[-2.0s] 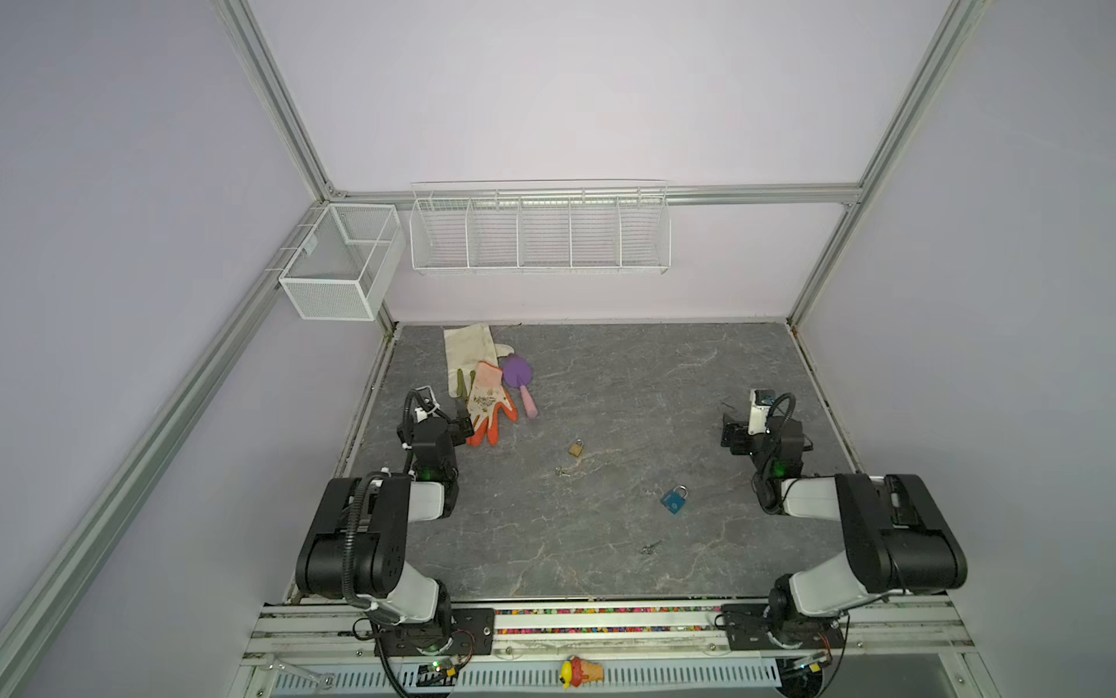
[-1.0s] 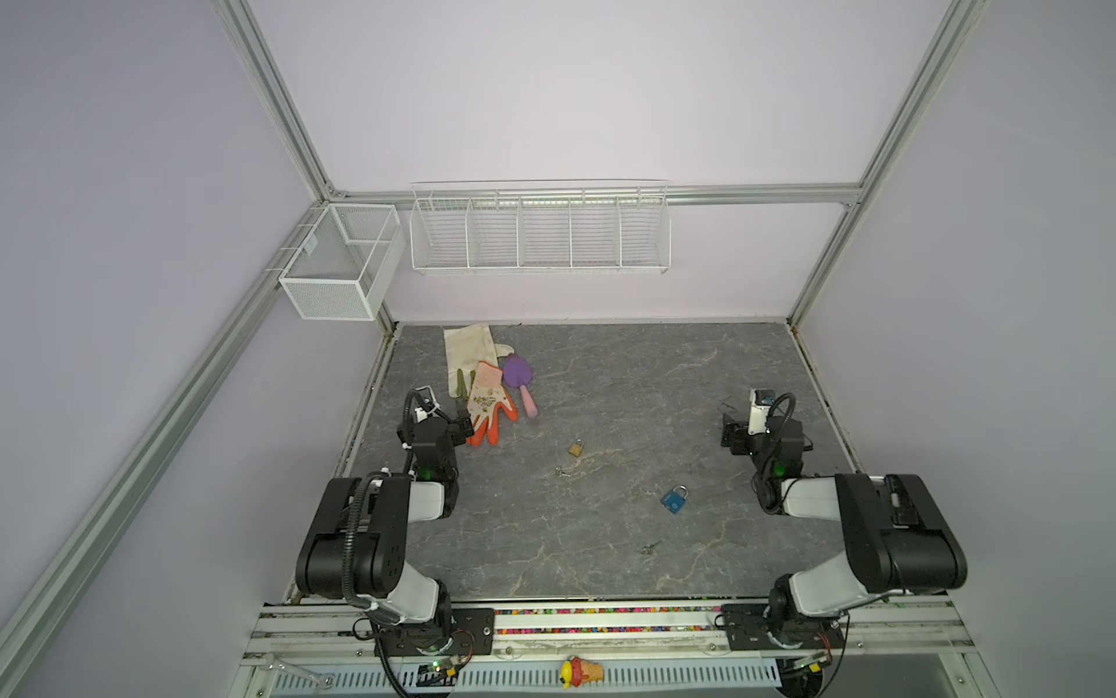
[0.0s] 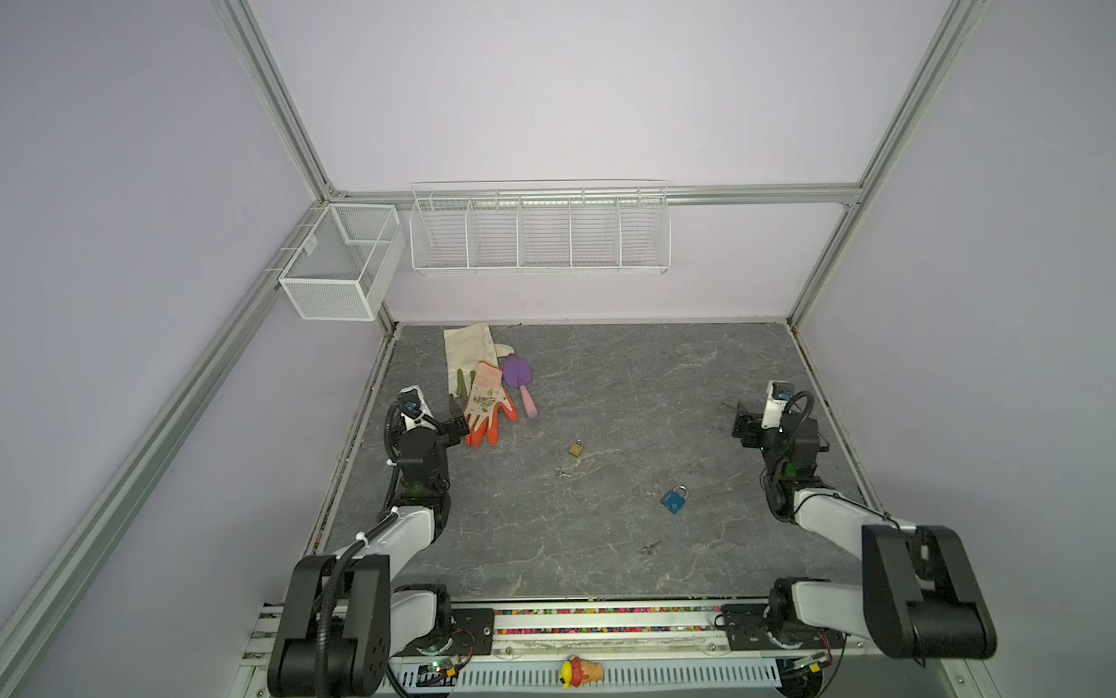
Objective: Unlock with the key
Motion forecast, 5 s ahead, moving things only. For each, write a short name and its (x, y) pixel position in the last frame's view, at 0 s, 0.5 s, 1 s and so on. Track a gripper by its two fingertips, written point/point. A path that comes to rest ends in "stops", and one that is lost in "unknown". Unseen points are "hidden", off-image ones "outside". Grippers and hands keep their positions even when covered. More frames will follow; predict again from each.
left gripper: (466, 415)/(452, 401) (460, 415)/(444, 397) (488, 433)/(475, 416) (537, 455)/(533, 439) (572, 478)/(572, 464) (580, 487)/(580, 472) (574, 489)/(574, 475) (576, 490)/(575, 476) stops
right gripper: (732, 431)/(739, 405) (744, 424)/(751, 400) (714, 449)/(713, 430) (670, 503)/(665, 487) (645, 551)/(637, 536) (632, 562)/(625, 548) (627, 562)/(620, 548) (632, 567)/(623, 545) (637, 571)/(627, 542) stops

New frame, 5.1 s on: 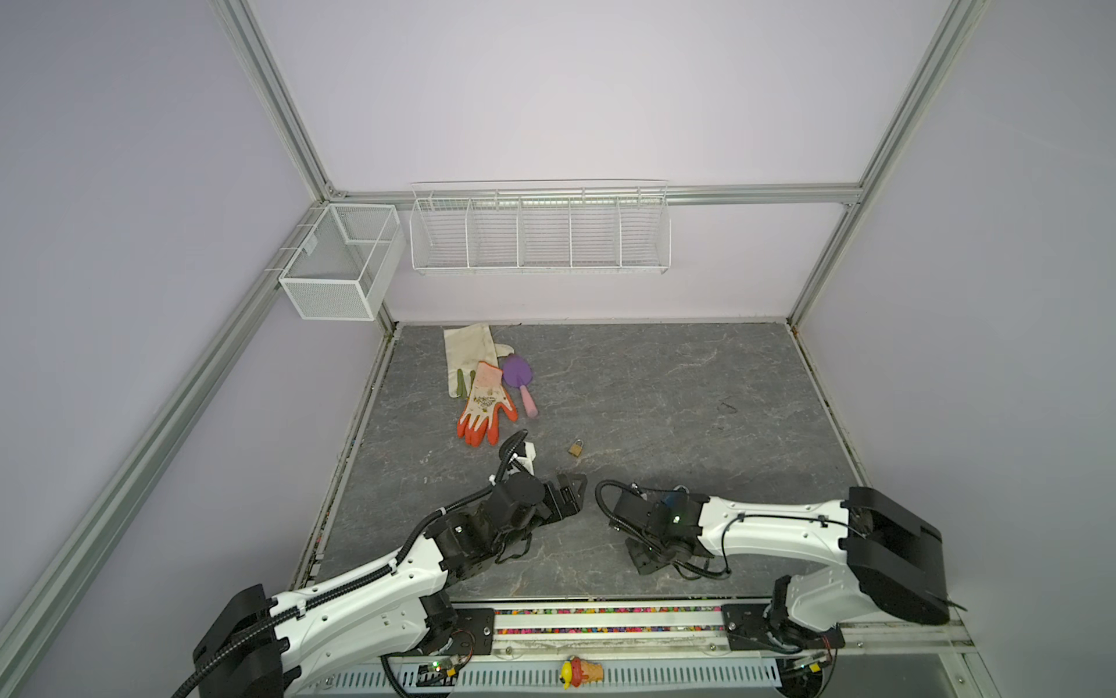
left gripper: (584, 489)/(584, 475) (585, 488)/(584, 474) (588, 482)/(587, 469) (594, 471)/(593, 461) (602, 452)/(601, 443) (597, 437)/(595, 429) (592, 433)/(589, 425) (586, 429)/(583, 422) stops
right gripper: (640, 572)/(628, 544) (639, 570)/(625, 542) (646, 561)/(634, 538) (654, 546)/(643, 528) (633, 517)/(621, 496) (599, 463)/(594, 456) (597, 463)/(592, 456) (594, 464)/(590, 457) (593, 467)/(594, 457) (593, 471)/(601, 456) (594, 472)/(606, 455)

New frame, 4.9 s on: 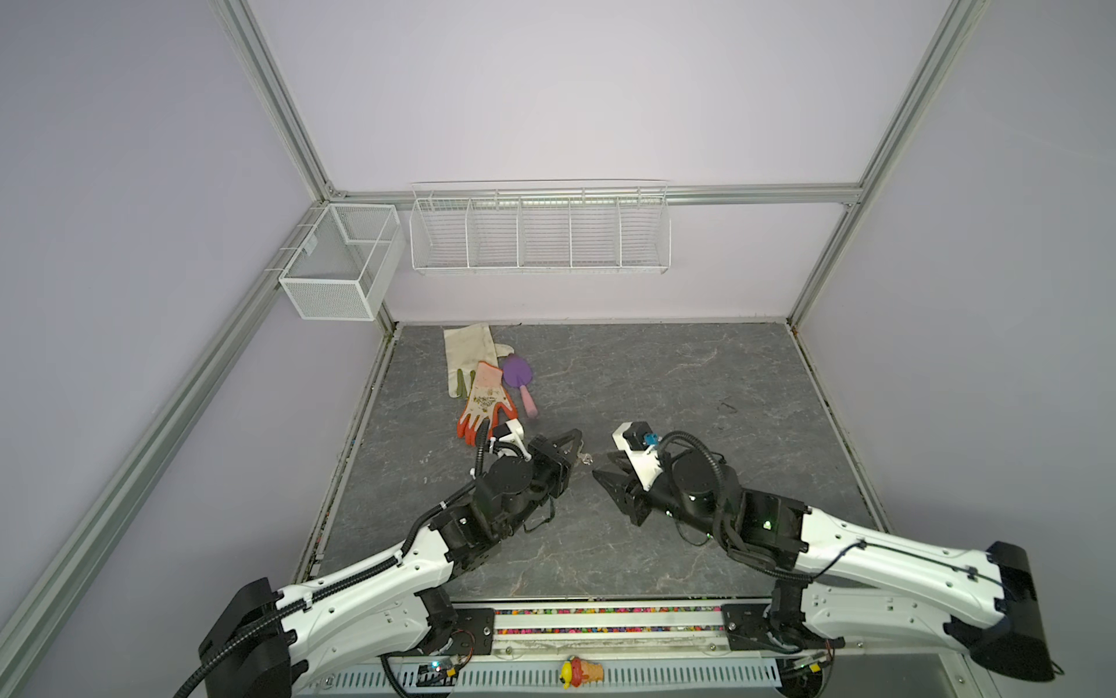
small metal key: (586, 461) (592, 453) (596, 446) (596, 441) (596, 440) (598, 438) (600, 438) (605, 438) (635, 440) (684, 447) (709, 453)
left gripper: (581, 436)/(577, 429) (592, 424)/(589, 417) (603, 413)/(601, 406) (612, 410)/(610, 403) (616, 408)/(612, 401) (617, 408)/(614, 401) (619, 408)/(616, 401) (624, 407)/(619, 400) (603, 408)/(600, 401) (651, 473)/(642, 482) (690, 505)/(676, 524)
right gripper: (593, 475)/(607, 455) (597, 463)/(604, 451) (600, 453)/(601, 446) (598, 450)/(600, 443) (596, 448)/(600, 441) (600, 447)/(602, 440) (602, 447)/(603, 440) (605, 447)/(607, 440) (636, 454)/(638, 447) (685, 460)/(687, 454) (709, 466)/(711, 460)

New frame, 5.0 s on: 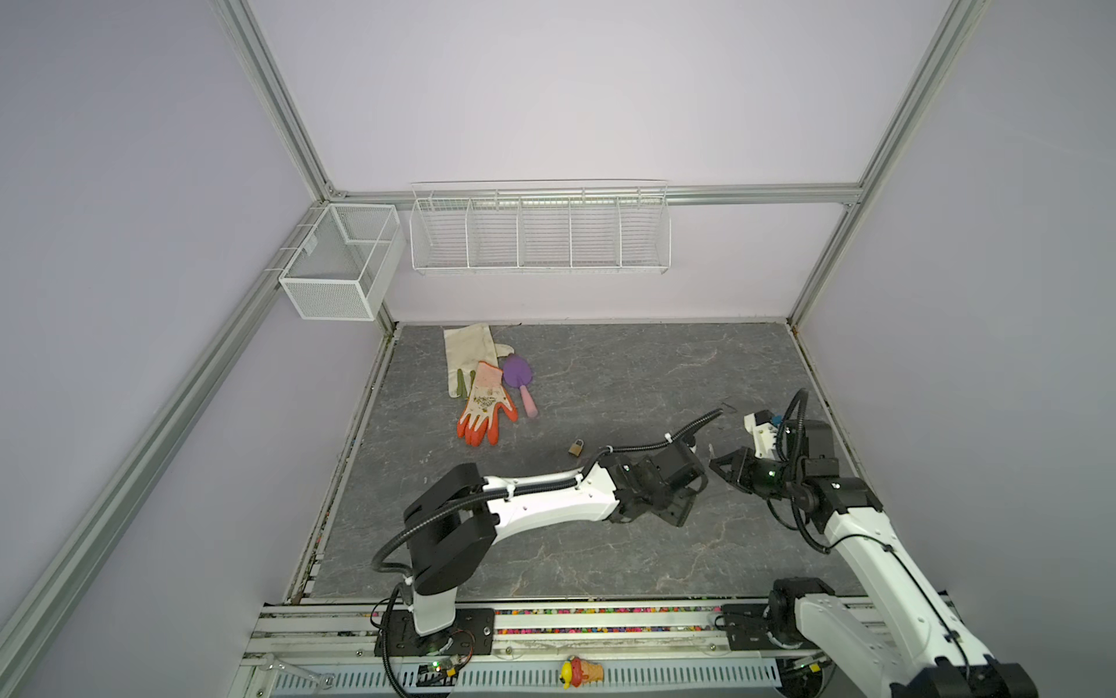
small metal key: (710, 454) (717, 454) hidden hidden (727, 461) (702, 465) (653, 478) (614, 475) hidden hidden hidden
left gripper: (692, 506)/(678, 525) (694, 517)/(680, 534) (699, 513)/(687, 527) (697, 512)/(686, 525) (694, 514)/(683, 525) (667, 496)/(659, 504) (635, 465)/(628, 470) (633, 458)/(626, 464) (635, 476)/(628, 485) stops
right gripper: (710, 466)/(711, 461) (717, 462)/(718, 457) (724, 462)/(725, 457) (725, 466)/(727, 460) (725, 468)/(727, 463) (701, 476)/(703, 471) (653, 490)/(655, 485) (614, 483)/(615, 478) (607, 475)/(610, 469) stops

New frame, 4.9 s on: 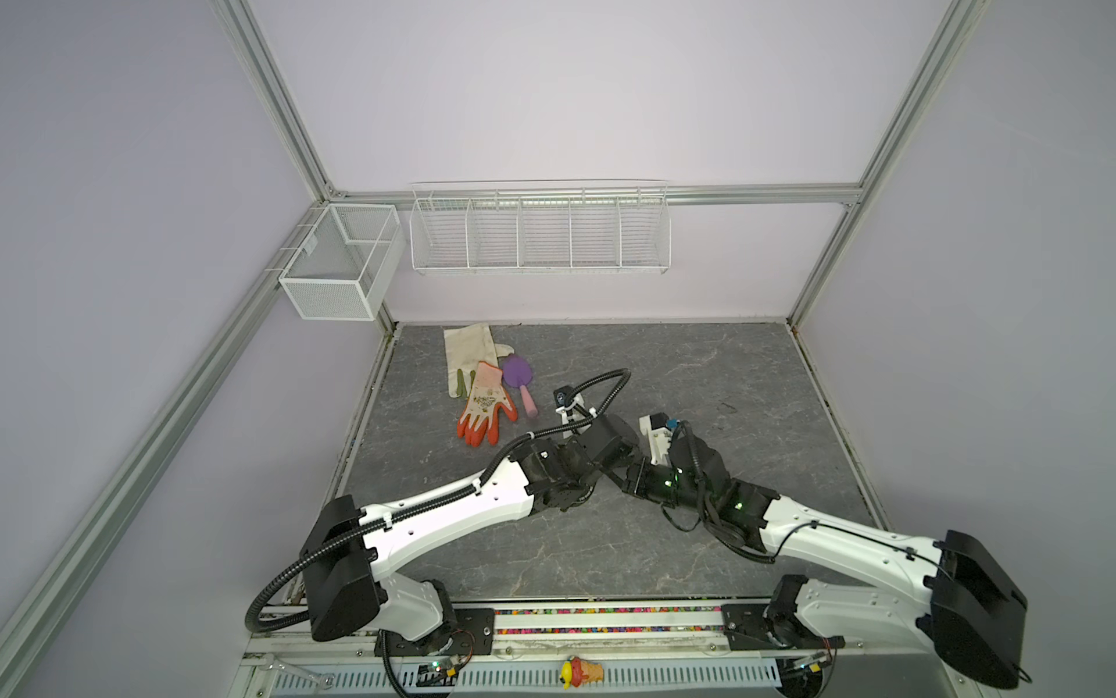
left gripper: (633, 480)/(626, 489) (632, 481)/(625, 490) (633, 482)/(626, 490) (633, 479)/(626, 488) (631, 476)/(624, 485) (630, 475)/(623, 483) (629, 471)/(623, 478) (628, 469)/(622, 478) (627, 469)/(622, 477) (626, 468)/(621, 477) (615, 449)/(608, 458)
right gripper: (603, 473)/(607, 468) (603, 473)/(607, 468) (603, 473)/(607, 468) (605, 470)/(608, 465) (605, 467)/(609, 461) (605, 463)/(609, 456) (606, 456)/(610, 450) stops

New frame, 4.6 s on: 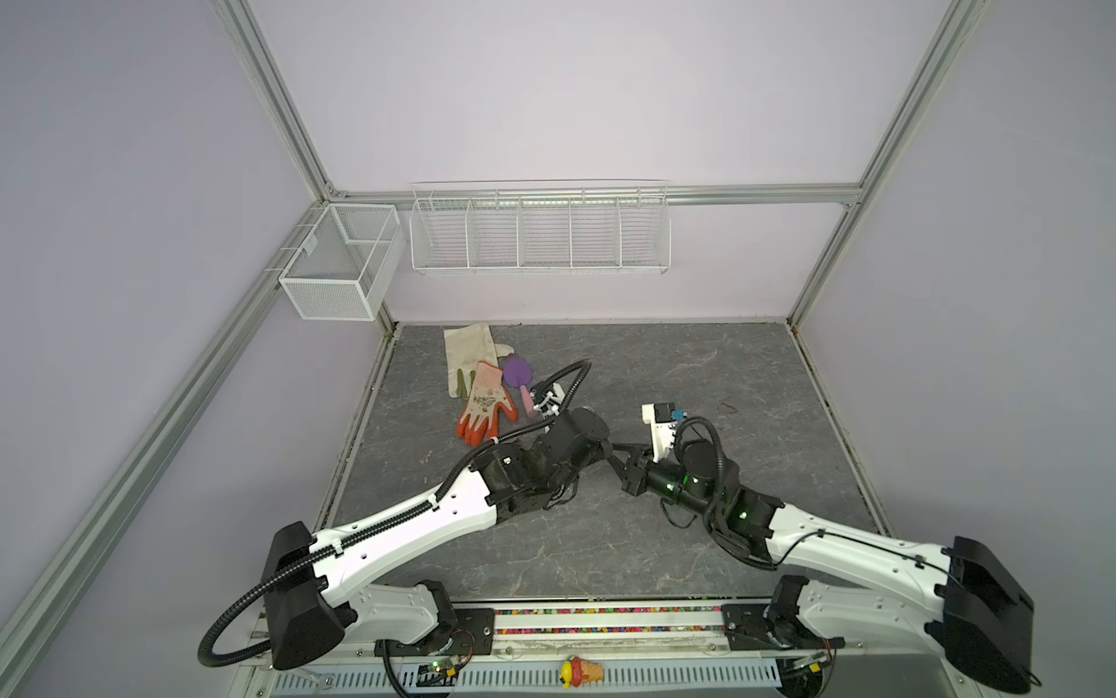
left gripper: (626, 468)/(621, 476) (612, 444)/(605, 454) (598, 421)/(589, 431) (597, 419)/(588, 429) (595, 420)/(585, 429) (593, 420)/(583, 429) (594, 421)/(584, 430) (596, 421)/(585, 431) (595, 421)/(584, 431) (593, 421)/(582, 431) (588, 429)/(574, 435)

